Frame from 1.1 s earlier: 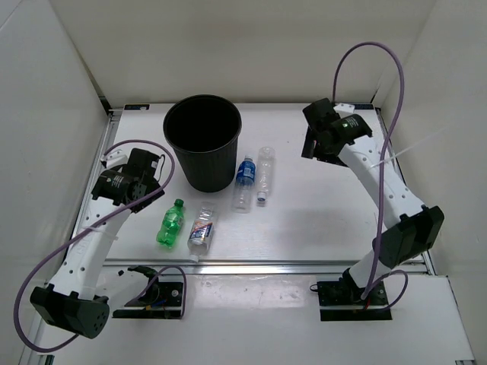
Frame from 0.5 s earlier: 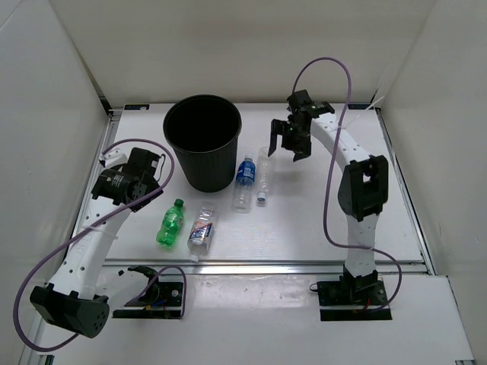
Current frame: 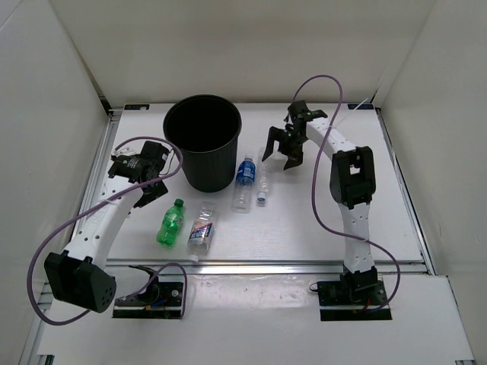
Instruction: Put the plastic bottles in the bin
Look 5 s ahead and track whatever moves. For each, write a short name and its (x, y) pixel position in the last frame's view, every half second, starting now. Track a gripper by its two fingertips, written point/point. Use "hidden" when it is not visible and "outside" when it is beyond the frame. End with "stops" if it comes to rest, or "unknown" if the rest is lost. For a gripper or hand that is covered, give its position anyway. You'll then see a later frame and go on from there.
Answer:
clear unlabeled bottle: (264, 174) (275, 179) (279, 100) (211, 121) hidden hidden hidden hidden hidden hidden hidden
blue-label bottle: (243, 184) (243, 184) (244, 185) (244, 185) (244, 185) (243, 185) (241, 154) (236, 99) (213, 84) (201, 145) (201, 145)
robot's left gripper: (127, 211)/(152, 197) (128, 204)/(152, 190) (124, 201)/(148, 184) (122, 206)/(147, 189) (121, 218)/(145, 200) (121, 222)/(145, 204) (120, 223)/(145, 206) (125, 231)/(148, 213) (139, 224)/(163, 209) (152, 221)/(176, 211) (160, 227)/(176, 220)
robot's right gripper: (264, 161)/(284, 169) (270, 169)/(281, 174) (276, 76)/(288, 83) (202, 94)/(224, 98) (269, 142)/(286, 155) (244, 161)/(260, 174) (240, 173)/(252, 183) (277, 142)/(285, 149) (205, 75)/(227, 76) (259, 89)/(283, 94) (270, 96)/(293, 102)

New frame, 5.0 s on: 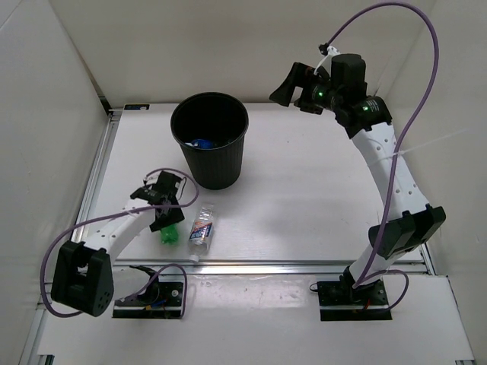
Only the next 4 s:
green bottle: (170, 223) (154, 112) (218, 110) (222, 138) (222, 138) (222, 138) (222, 136) (222, 137) hidden
clear bottle with blue and orange label: (202, 231) (202, 231) (202, 231) (202, 231) (202, 231) (202, 211) (203, 150) (217, 103) (215, 129)
robot's left gripper: (160, 226)/(176, 220) (141, 107)/(159, 96) (177, 131)/(204, 123) (176, 205)/(200, 199) (188, 213)/(212, 210) (194, 227)/(215, 226) (195, 144)/(216, 141) (201, 75)/(230, 72) (146, 147)/(175, 136)
robot's right gripper: (270, 96)/(293, 102) (273, 103)/(295, 110) (282, 107)/(303, 115) (285, 109)/(305, 119) (283, 111)/(303, 121) (284, 117)/(304, 126) (285, 121)/(306, 130) (285, 120)/(306, 129) (294, 130)/(316, 140)

